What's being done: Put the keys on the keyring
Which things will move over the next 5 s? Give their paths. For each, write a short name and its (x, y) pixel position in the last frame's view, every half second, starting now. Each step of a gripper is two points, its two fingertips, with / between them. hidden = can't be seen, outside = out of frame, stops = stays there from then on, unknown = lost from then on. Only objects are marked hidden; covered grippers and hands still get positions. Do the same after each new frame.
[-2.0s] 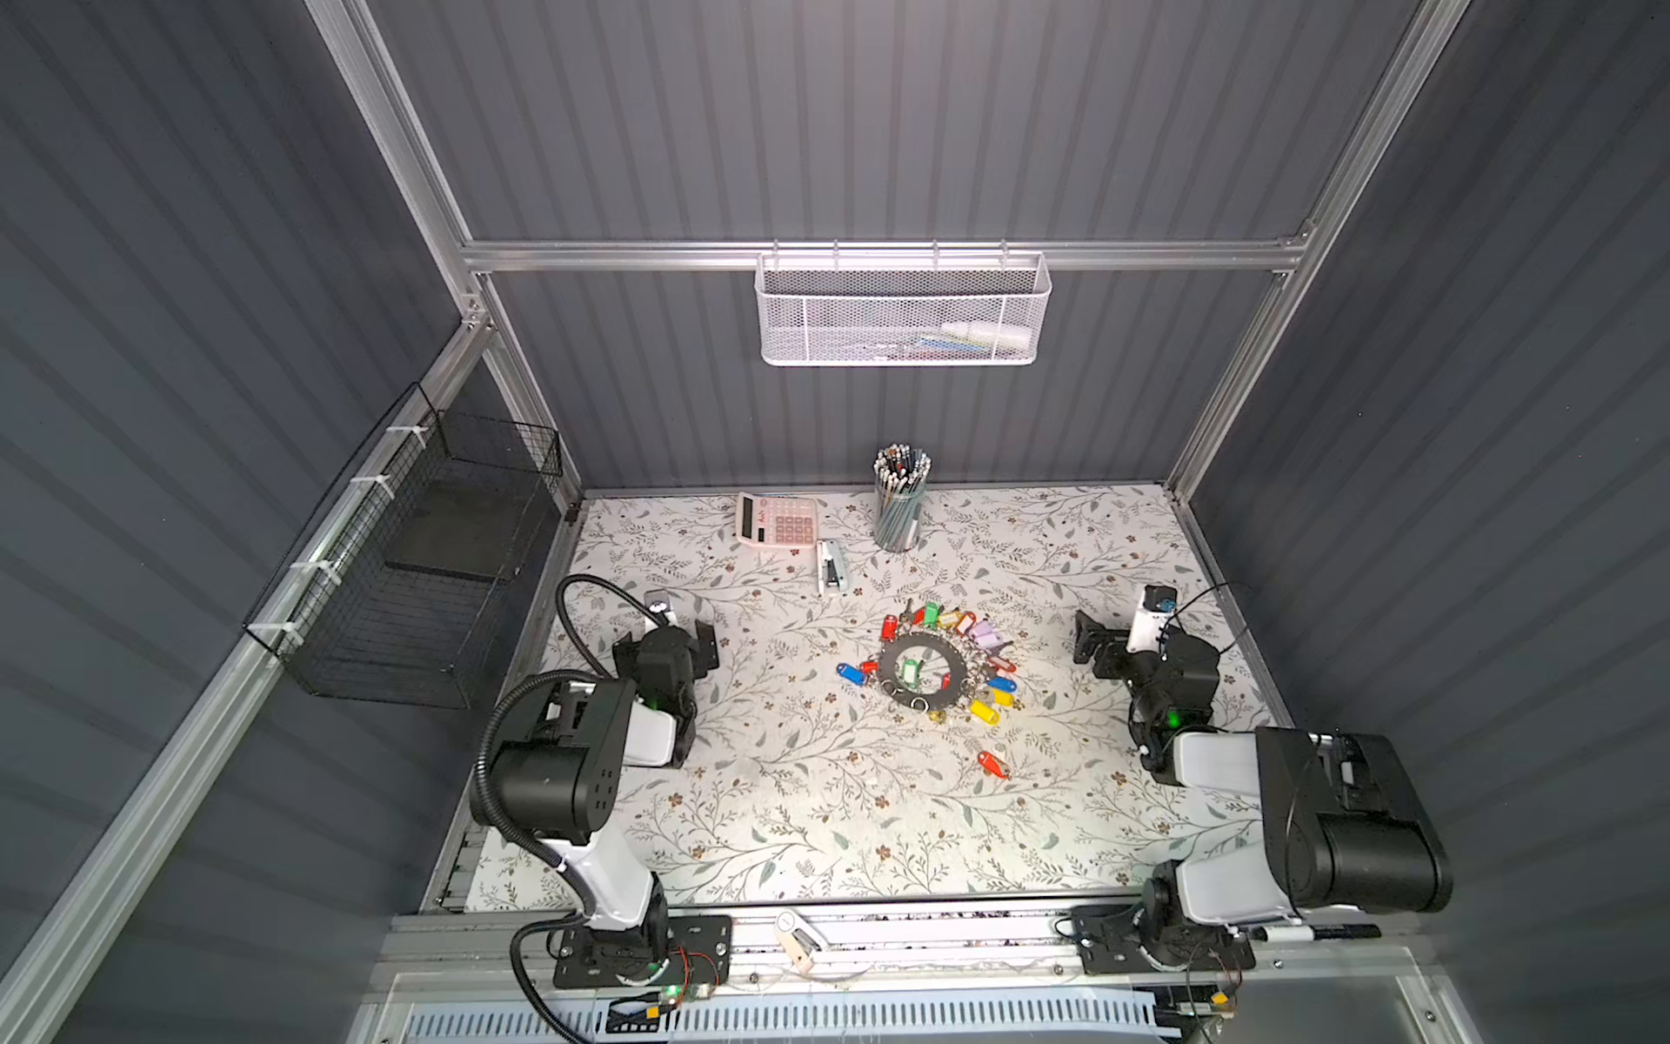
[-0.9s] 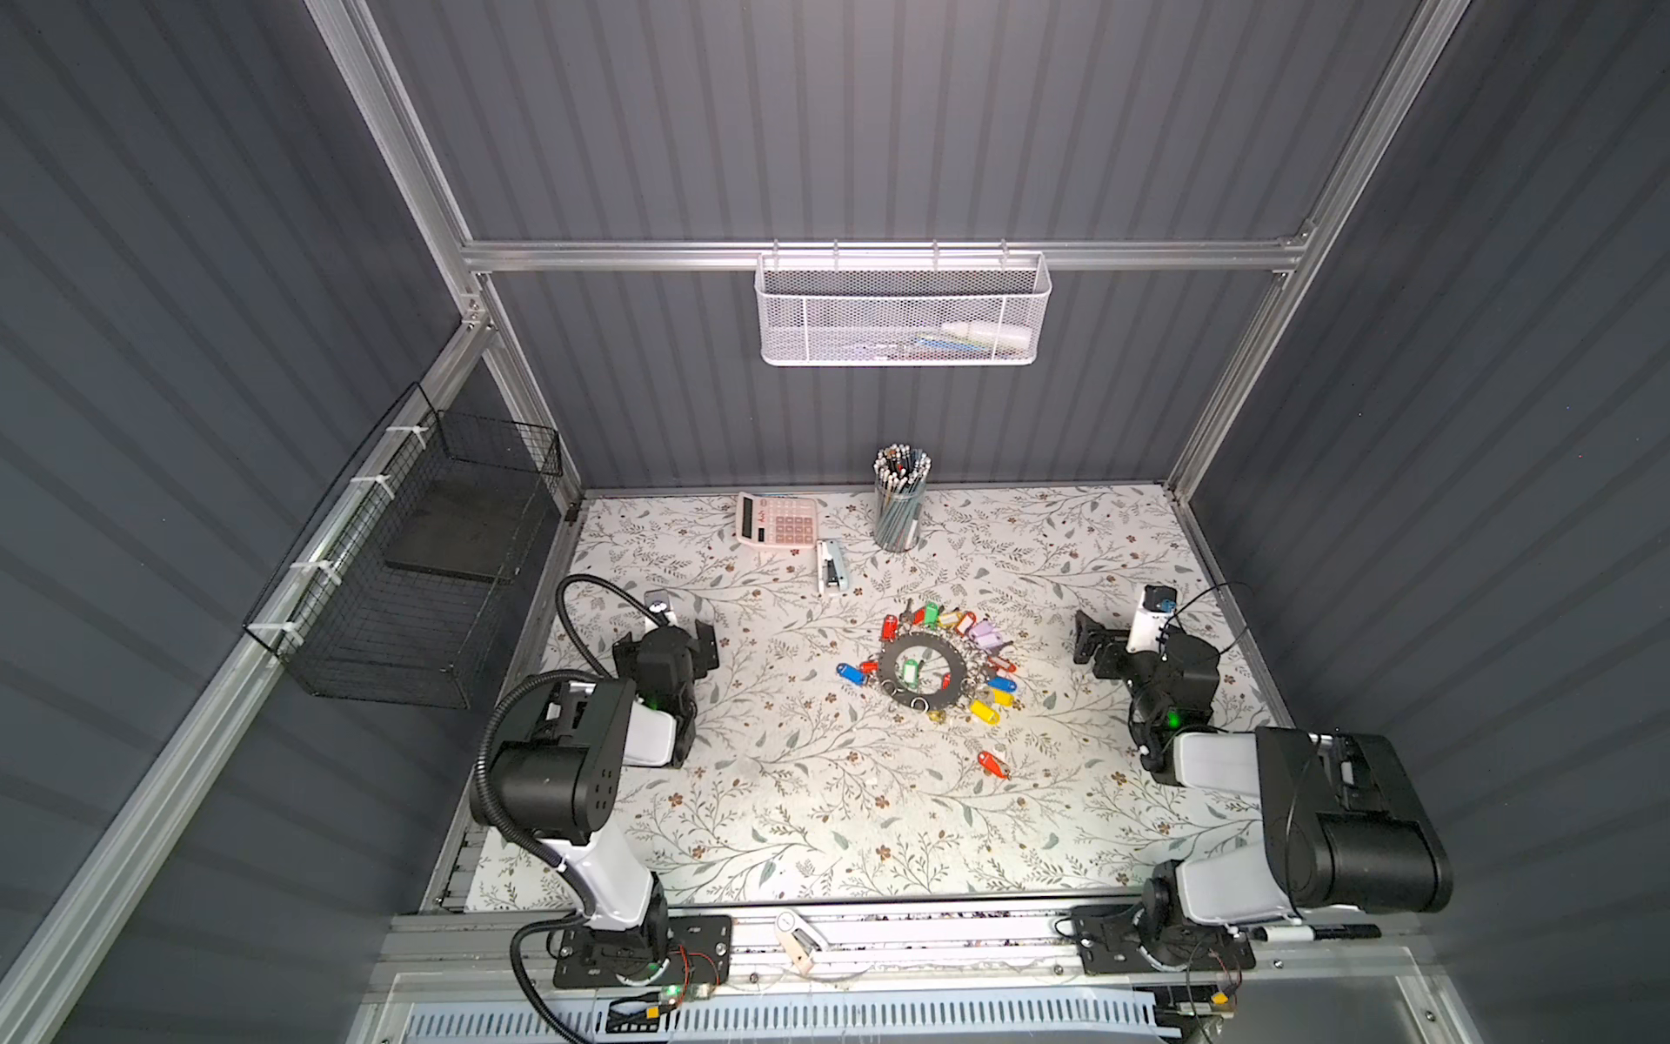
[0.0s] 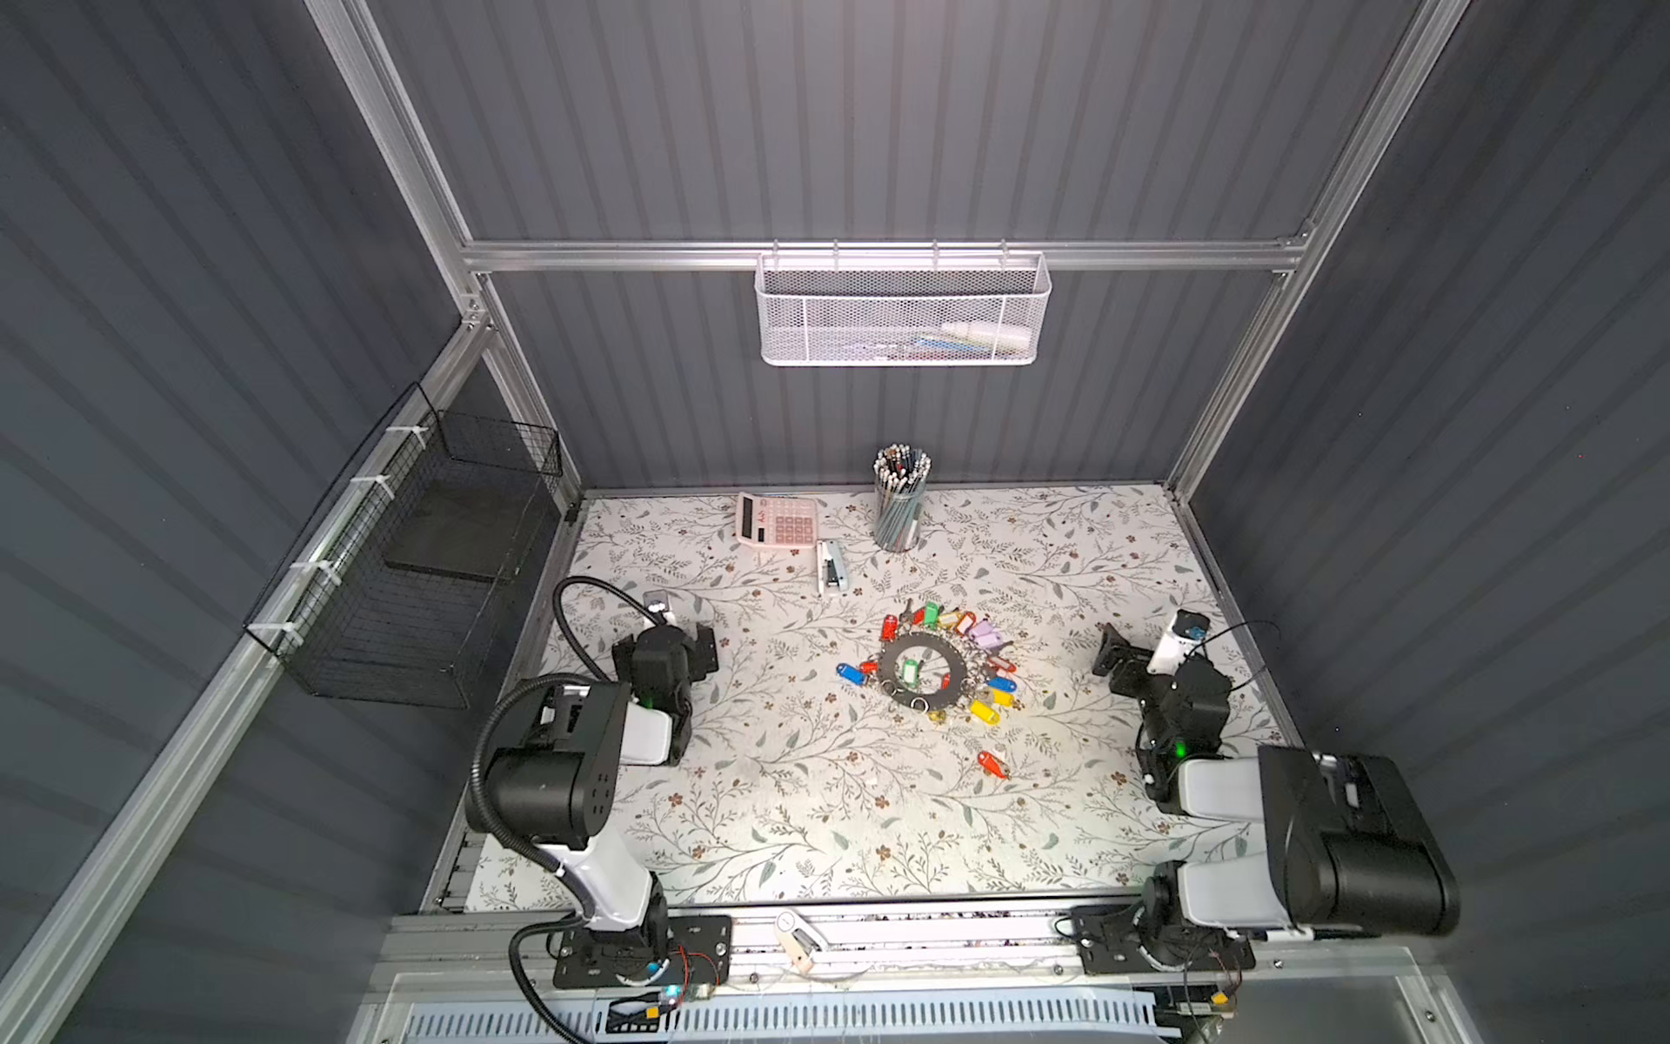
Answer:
metal keyring disc with colored key tags: (926, 668) (926, 668) (926, 668) (926, 668) (926, 668) (926, 668) (926, 668) (926, 670) (926, 677) (920, 693) (919, 701)
robot's left gripper: (634, 637)/(696, 627) (693, 583)/(761, 580) (825, 679)/(858, 693) (871, 704)/(894, 723) (879, 710)/(893, 722) (883, 704)/(895, 713) (890, 705)/(893, 708) (890, 708)/(891, 709) (887, 699)/(889, 700) (895, 667)/(896, 668) (918, 641)/(919, 642)
robot's right gripper: (1108, 626)/(1171, 640) (1166, 579)/(1210, 622) (1044, 621)/(1097, 649) (976, 699)/(1026, 713) (976, 701)/(1025, 715) (971, 704)/(1018, 719) (969, 704)/(1015, 720) (964, 701)/(1009, 717) (960, 687)/(1005, 702) (972, 621)/(1012, 633) (980, 598)/(1004, 591)

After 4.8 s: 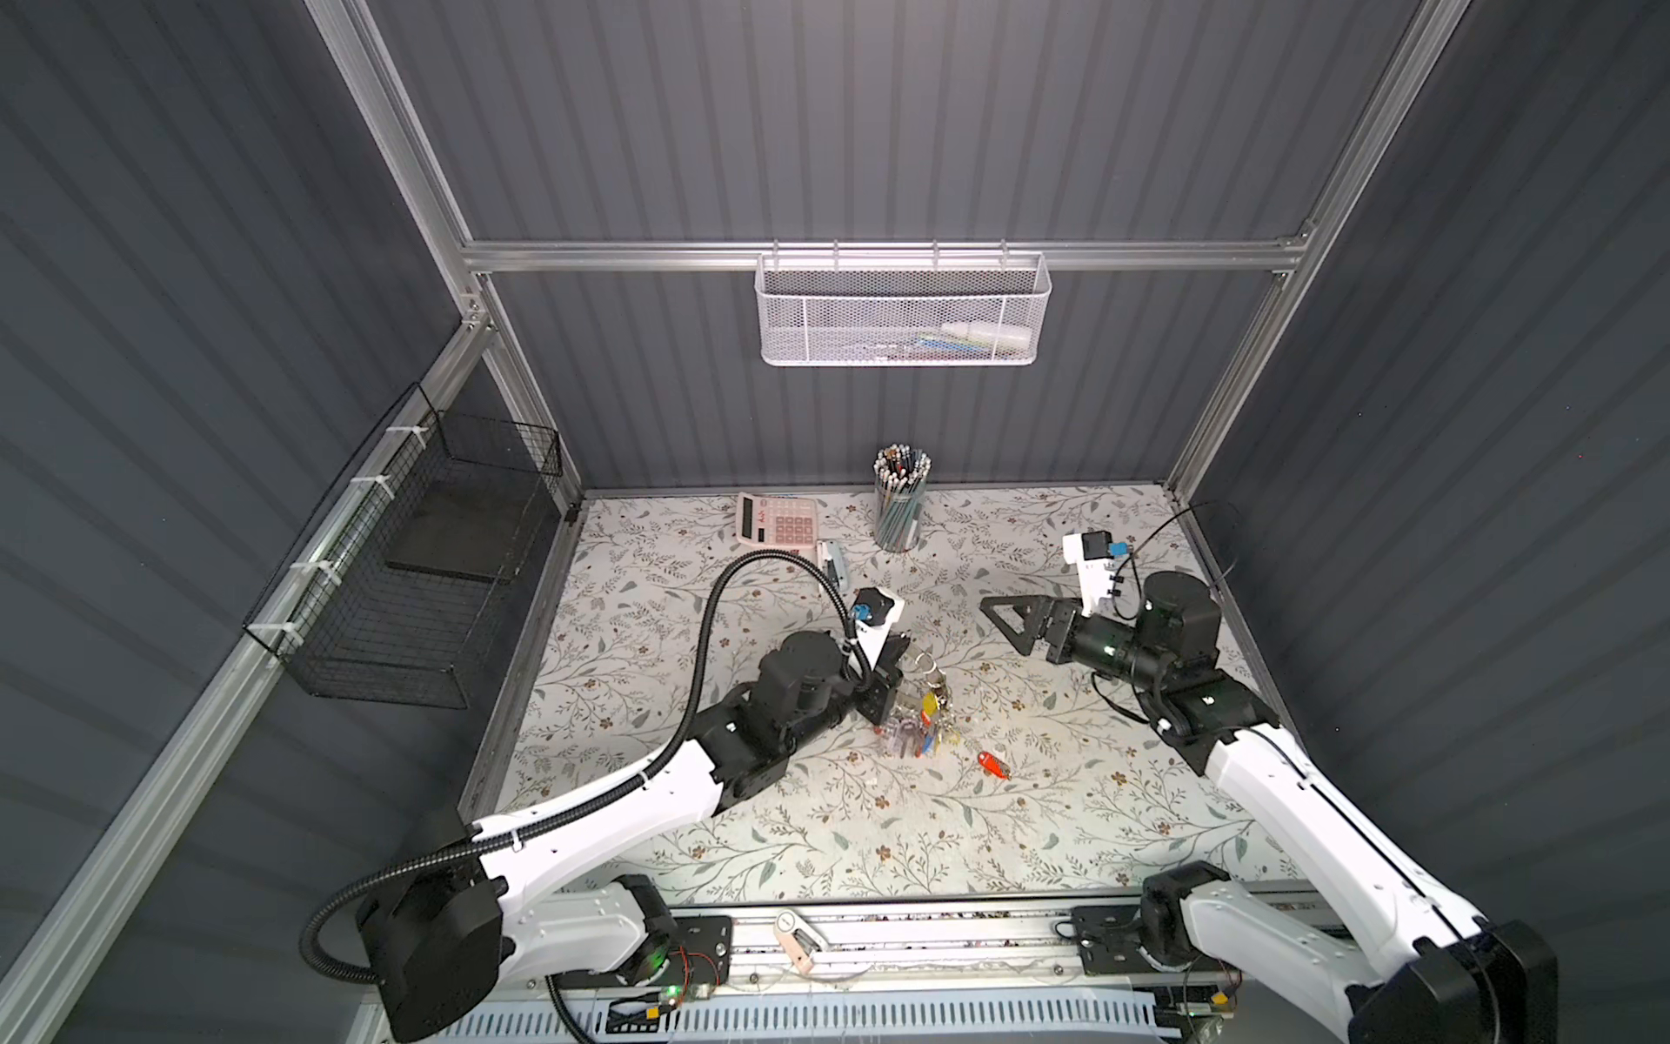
metal keyring disc with colored key tags: (911, 702) (932, 699) (942, 684) (952, 668) (952, 665) (952, 663) (951, 660) (946, 658) (939, 662) stops
robot's left gripper: (907, 642)/(908, 642) (933, 642)/(934, 643) (937, 616)/(937, 617) (949, 604)/(949, 605) (952, 609)/(953, 610) (952, 607)/(953, 608) (951, 607)/(951, 607) (949, 606)/(950, 607) (940, 609)/(940, 611) (930, 602)/(932, 612) (924, 590)/(929, 616)
robot's right gripper: (984, 603)/(1016, 604) (973, 598)/(985, 589) (965, 602)/(969, 593) (959, 606)/(962, 600) (955, 606)/(956, 604) (954, 603)/(954, 602) (951, 604)/(951, 601) (949, 601)/(949, 600) (946, 608)/(947, 607) stops

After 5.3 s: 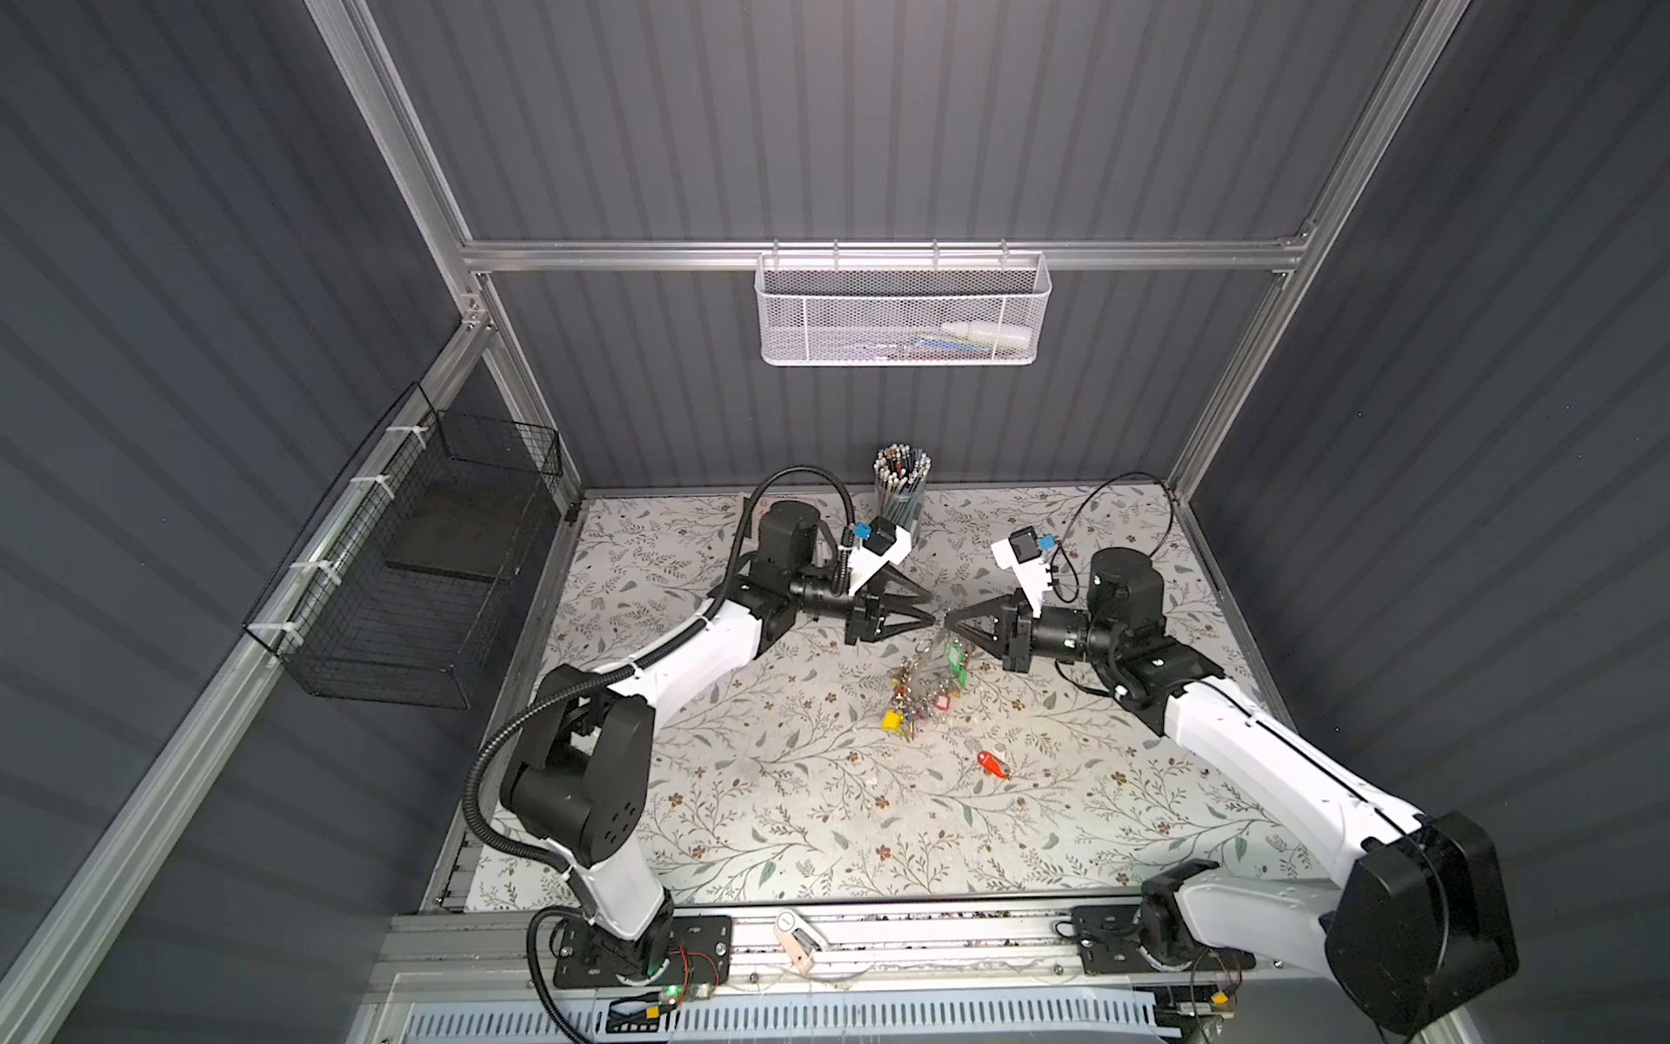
robot's right gripper: (946, 620)/(946, 620) (946, 621)/(946, 620) (945, 621)/(946, 621) (945, 620)/(945, 620) (943, 622)/(944, 621) (943, 621)/(943, 621) (941, 620)/(941, 620) (943, 618)/(946, 614) (978, 592)/(986, 580) (973, 602)/(977, 593) (963, 602)/(964, 596)

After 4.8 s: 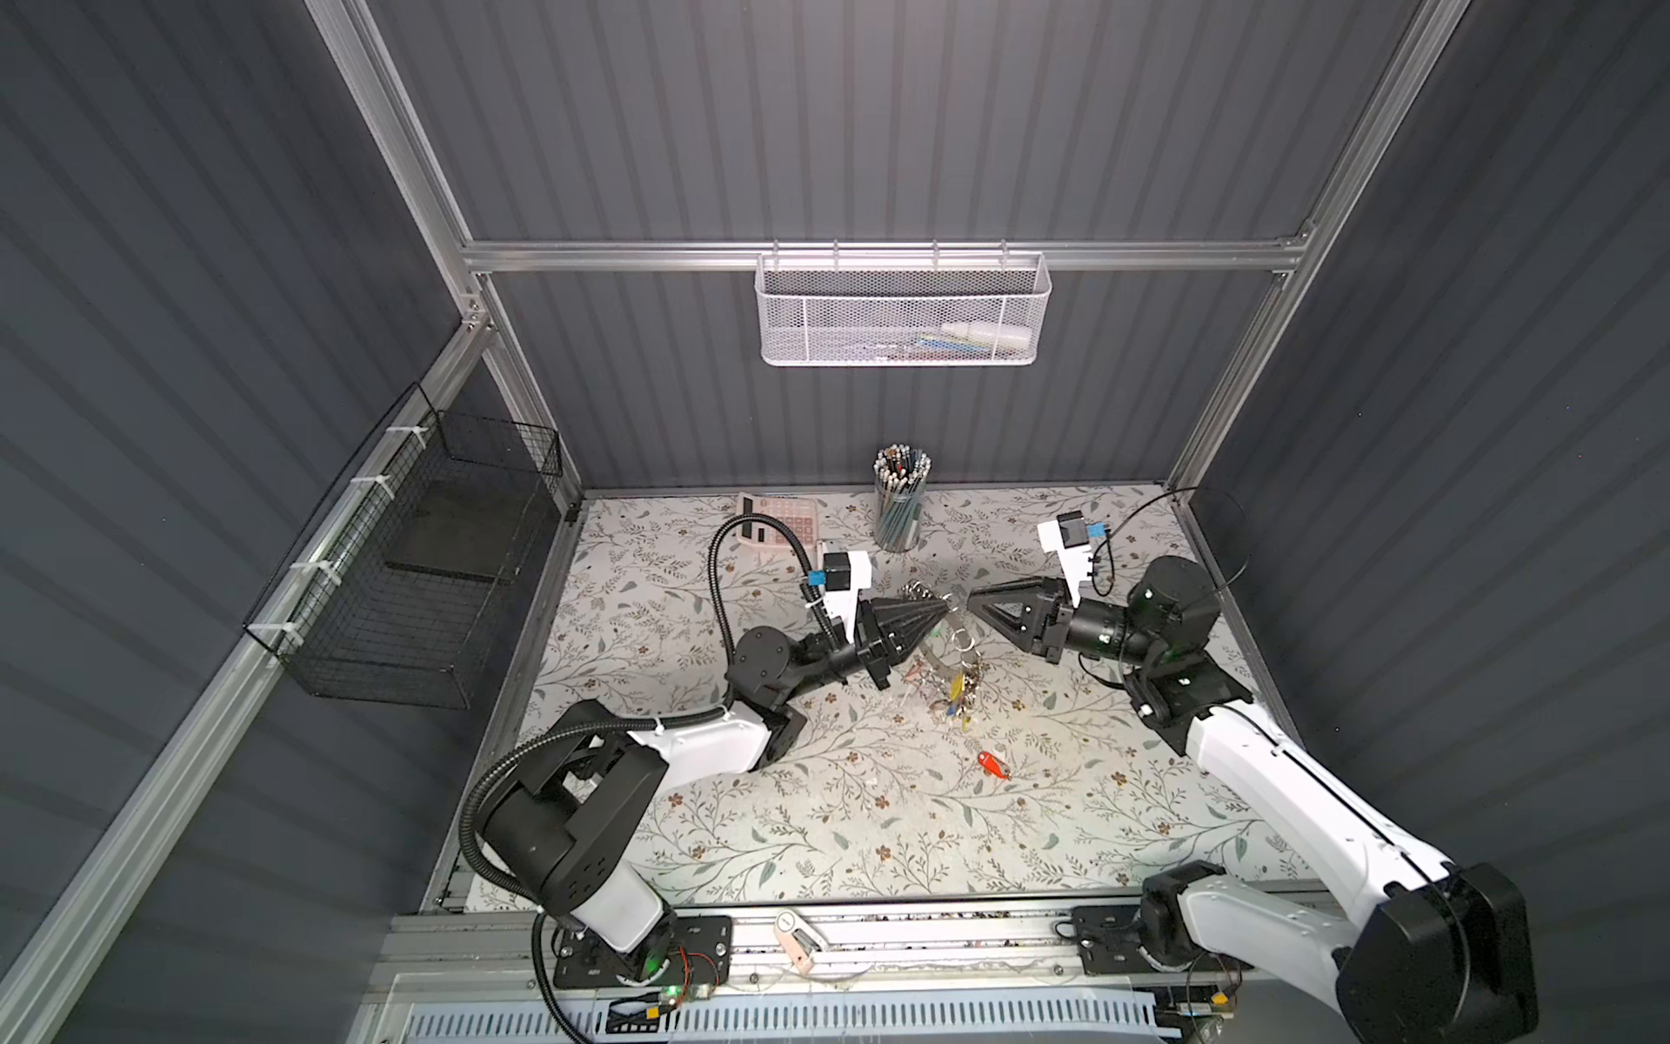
metal keyring disc with colored key tags: (947, 650) (962, 672) (942, 654) (942, 662) (952, 668) (940, 666) (934, 674) stops
robot's left gripper: (947, 606)/(947, 607) (951, 610)/(952, 611) (952, 609)/(952, 610) (954, 609)/(954, 610) (915, 585)/(923, 600) (918, 581)/(929, 615) (944, 609)/(949, 634) (949, 620)/(950, 631) (952, 628)/(952, 629) (941, 631)/(942, 632) (934, 632)/(935, 633)
robot's right gripper: (969, 602)/(971, 595) (960, 602)/(960, 597) (957, 611)/(957, 608) (959, 608)/(959, 608) (963, 615)/(964, 614) (962, 621)/(963, 620) (959, 630)/(960, 629) (958, 631)/(959, 630) (958, 632)/(958, 630) (965, 622)/(977, 604) (980, 619)/(991, 609)

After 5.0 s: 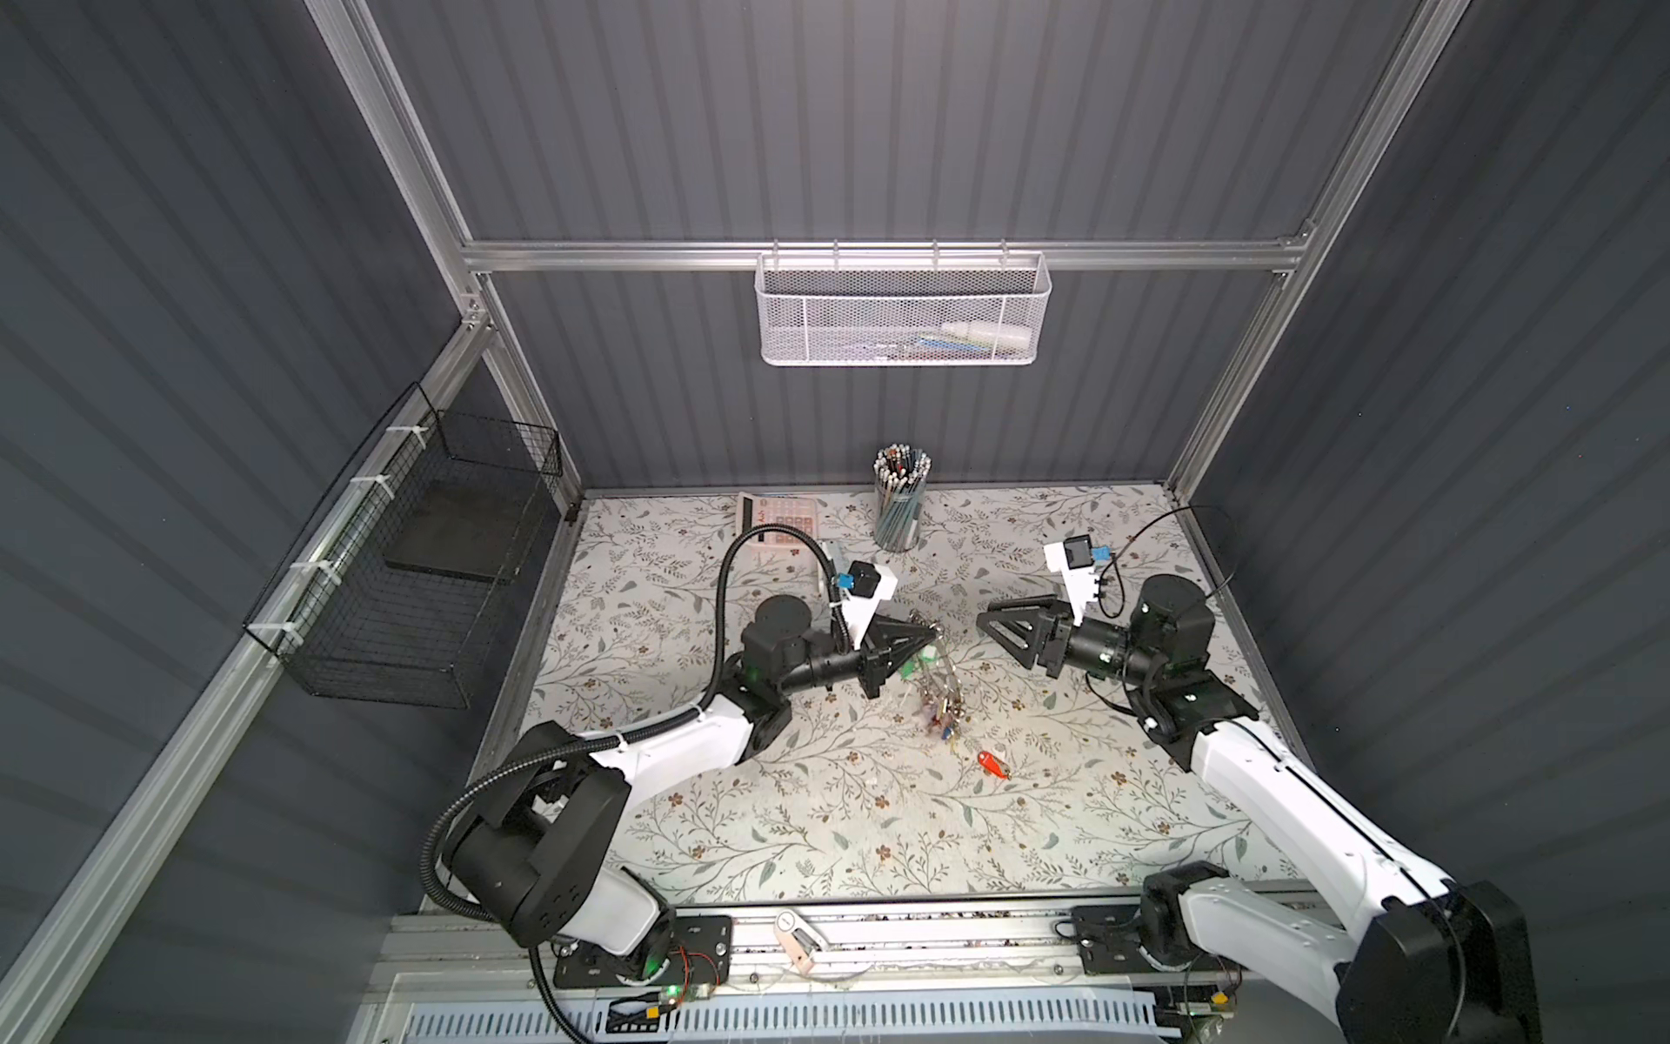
robot's right gripper: (979, 619)/(989, 608) (958, 632)/(963, 624) (956, 630)/(959, 625) (953, 632)/(955, 628) (954, 629)/(955, 628) (952, 627)/(953, 626) (952, 635)/(953, 634) stops

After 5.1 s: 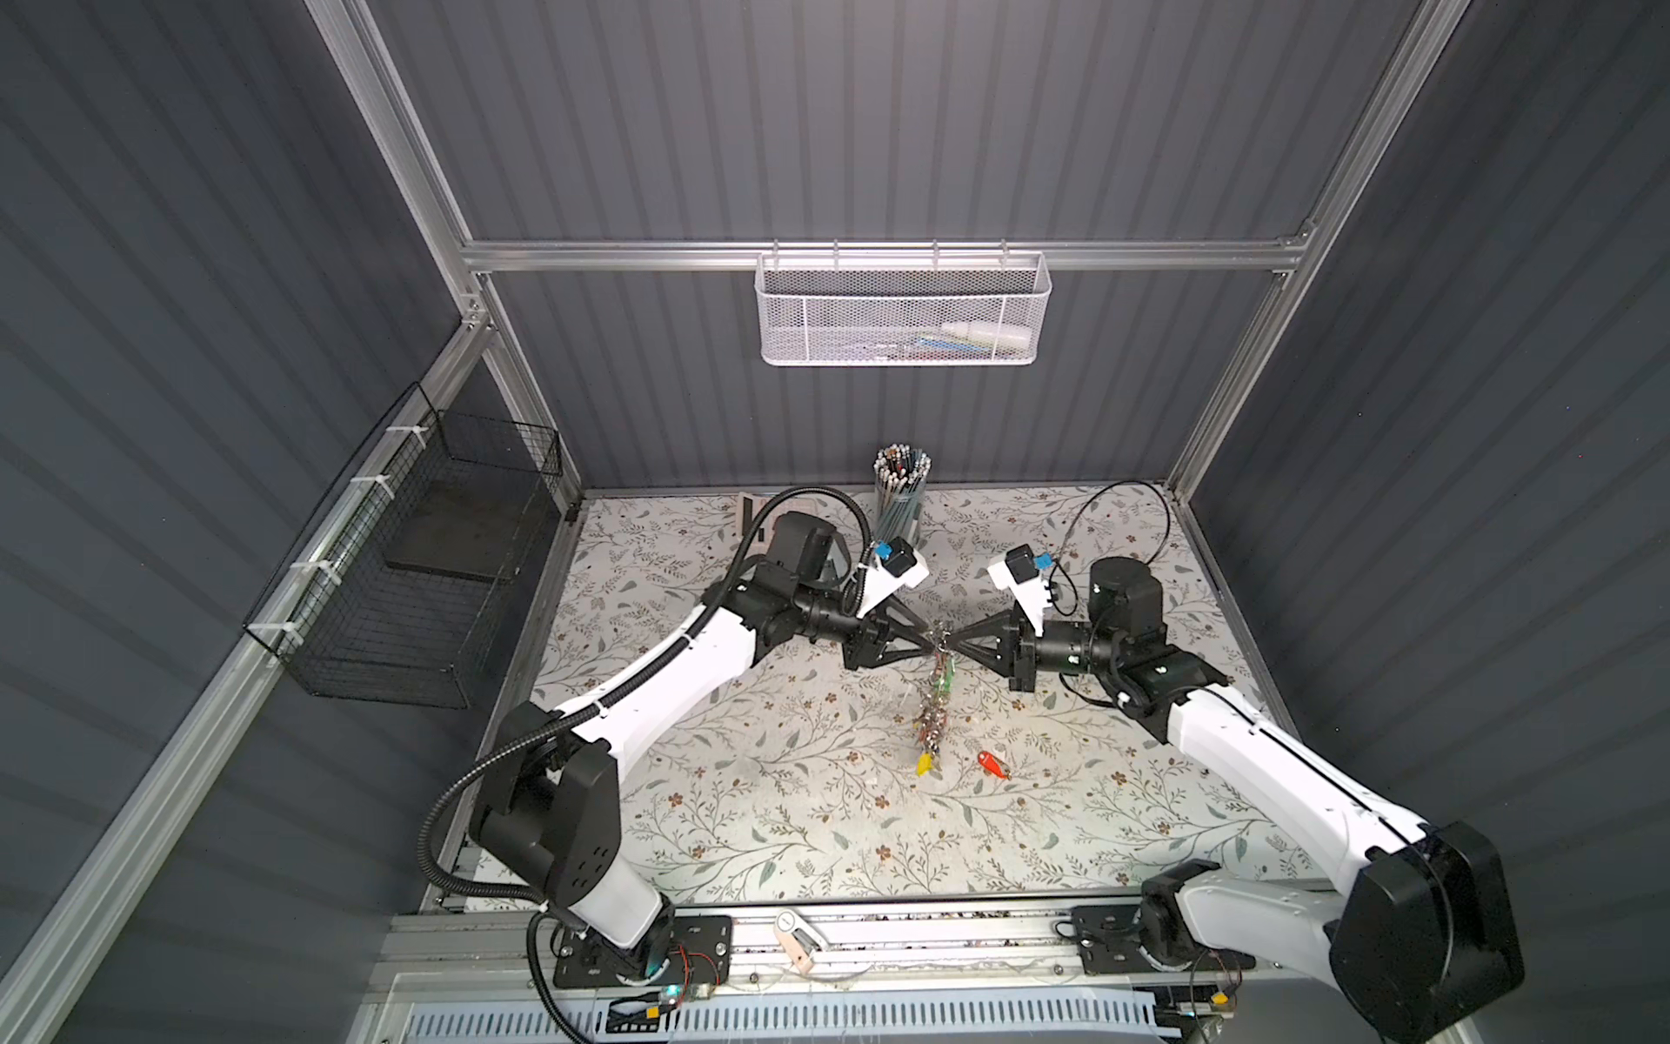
robot's left gripper: (926, 629)/(931, 648) (926, 627)/(931, 649) (935, 631)/(938, 652) (938, 638)/(939, 646) (941, 642)/(941, 643) (929, 653)/(930, 654) stops
robot's right gripper: (948, 641)/(948, 640) (947, 641)/(947, 640) (947, 641)/(947, 640) (947, 641)/(947, 640) (946, 641)/(946, 640) (961, 615)/(971, 600) (1004, 613)/(1031, 610) (1004, 635)/(1035, 639) (1002, 636)/(1032, 643) (1006, 638)/(1035, 645) (968, 650)/(986, 665)

